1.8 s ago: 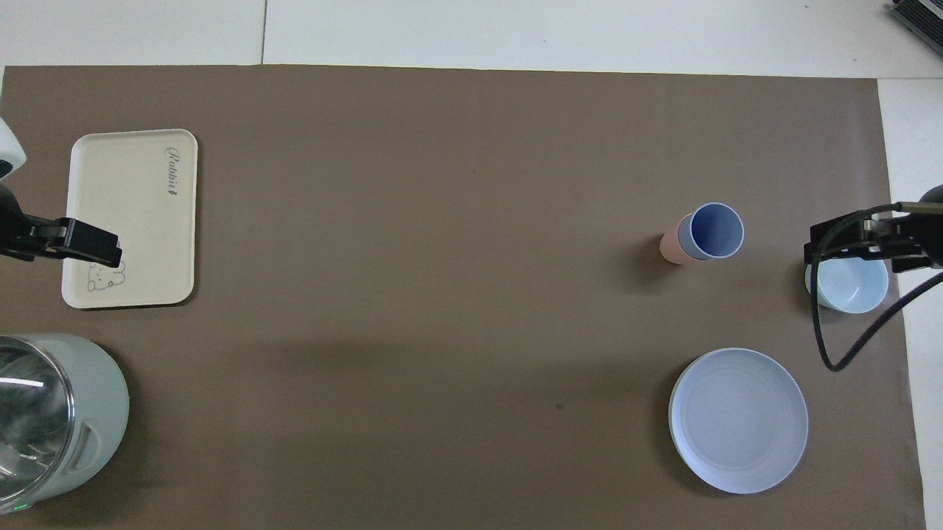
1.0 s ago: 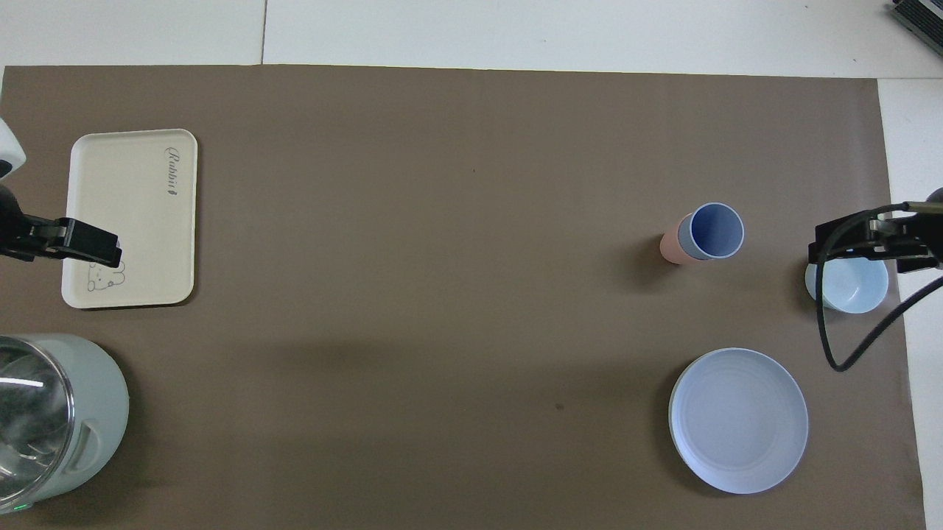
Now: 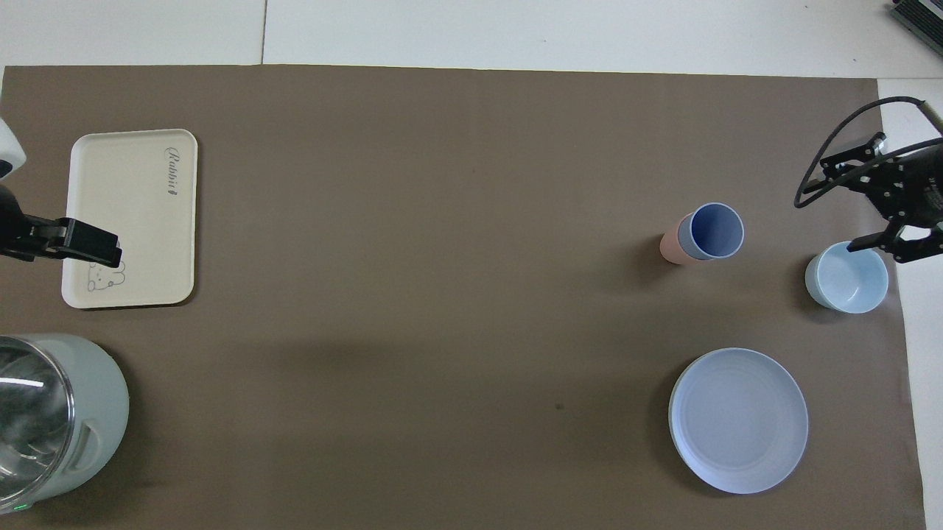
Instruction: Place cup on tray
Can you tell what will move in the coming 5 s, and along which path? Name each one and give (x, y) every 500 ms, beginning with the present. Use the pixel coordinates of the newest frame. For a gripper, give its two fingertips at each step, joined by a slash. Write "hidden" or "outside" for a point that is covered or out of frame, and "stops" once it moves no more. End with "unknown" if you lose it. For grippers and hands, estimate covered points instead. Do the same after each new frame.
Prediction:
blue cup: (707, 234) (707, 234) (707, 234) (707, 234) (706, 233) (697, 234) (661, 232) (603, 219) (538, 202) (480, 194) (448, 192)
pink cup: (695, 239) (695, 239) (695, 239) (695, 239) (695, 238) (687, 238) (656, 235) (605, 223) (543, 207) (486, 202) (457, 201)
robot's left gripper: (113, 257)/(33, 252) (113, 257)/(33, 252) (113, 257)/(33, 252) (113, 257)/(33, 252) (113, 257)/(33, 252) (113, 257)/(33, 252) (113, 257)/(33, 252) (113, 257)/(33, 252) (113, 257)/(33, 252) (113, 257)/(33, 252) (144, 258)/(63, 254)
robot's right gripper: (838, 242)/(799, 189) (774, 232)/(750, 180) (756, 238)/(738, 189) (720, 242)/(705, 195) (698, 254)/(685, 207) (676, 265)/(664, 218) (646, 263)/(634, 221) (587, 253)/(579, 206) (510, 239)/(511, 189) (463, 238)/(469, 187) (446, 238)/(454, 186)

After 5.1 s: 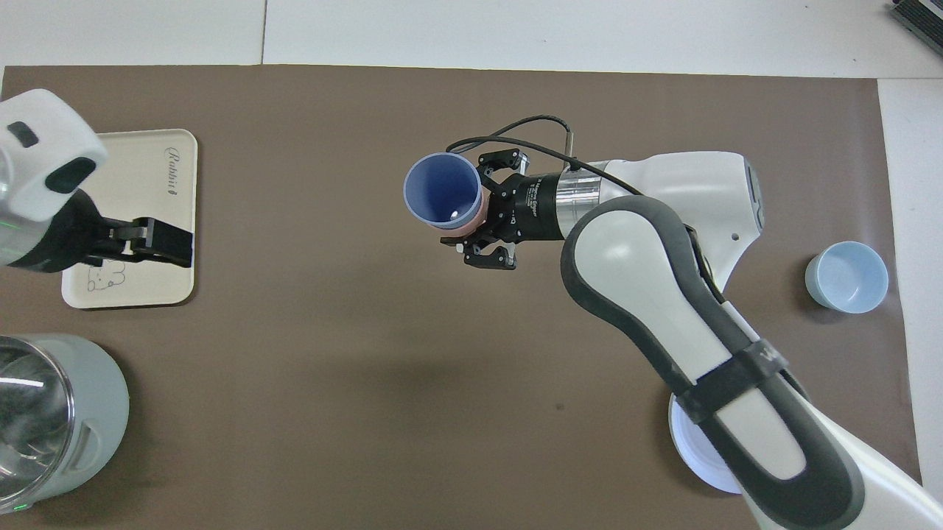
blue cup: (443, 191) (443, 191) (443, 191) (449, 190) (446, 181) (377, 154) (220, 144) (115, 148) (111, 198) (111, 222) (112, 224)
pink cup: (454, 200) (454, 200) (454, 200) (457, 199) (460, 196) (484, 180) (578, 171) (646, 173) (678, 212) (694, 231) (698, 235)
robot's left gripper: (181, 256)/(98, 256) (376, 176)/(305, 214) (422, 174)/(365, 205) (440, 191)/(418, 202) (421, 190)/(417, 192) (345, 165)/(341, 168) (132, 131)/(129, 133) (45, 174)/(42, 174) (69, 214)/(67, 215) (96, 214)/(69, 220) (104, 193)/(48, 201)
robot's right gripper: (446, 238)/(453, 186) (446, 237)/(454, 185) (447, 237)/(455, 185) (448, 235)/(456, 184) (450, 232)/(459, 180) (473, 216)/(484, 166) (575, 194)/(587, 148) (662, 222)/(666, 178) (670, 245)/(672, 203) (674, 257)/(676, 215) (682, 262)/(686, 213)

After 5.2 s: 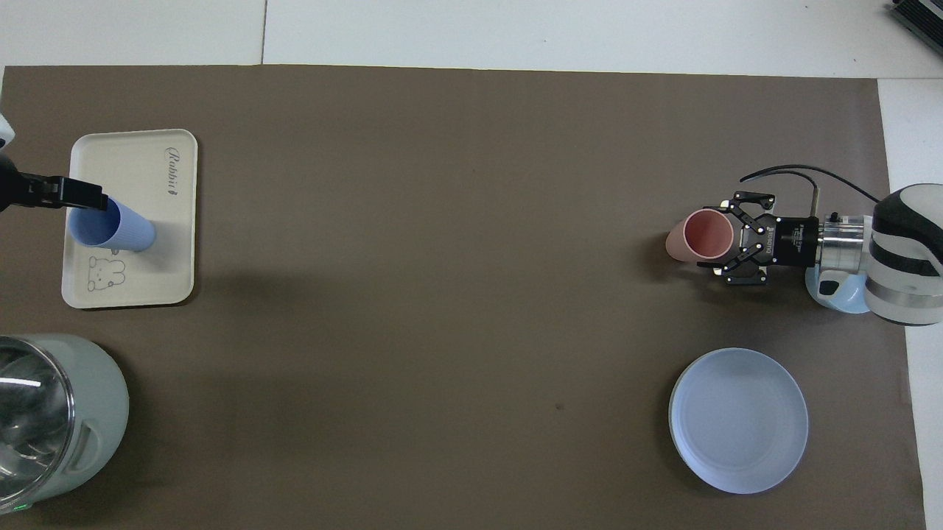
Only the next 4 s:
robot's left gripper: (101, 202)/(33, 199) (130, 252)/(56, 240) (130, 262)/(53, 253) (105, 253)/(22, 246) (106, 252)/(23, 247) (125, 258)/(47, 252) (120, 251)/(41, 246) stops
robot's right gripper: (696, 261)/(701, 211) (759, 270)/(745, 219) (778, 268)/(736, 235) (765, 259)/(701, 252) (842, 239)/(765, 232) (861, 245)/(781, 237) (851, 249)/(773, 245) stops

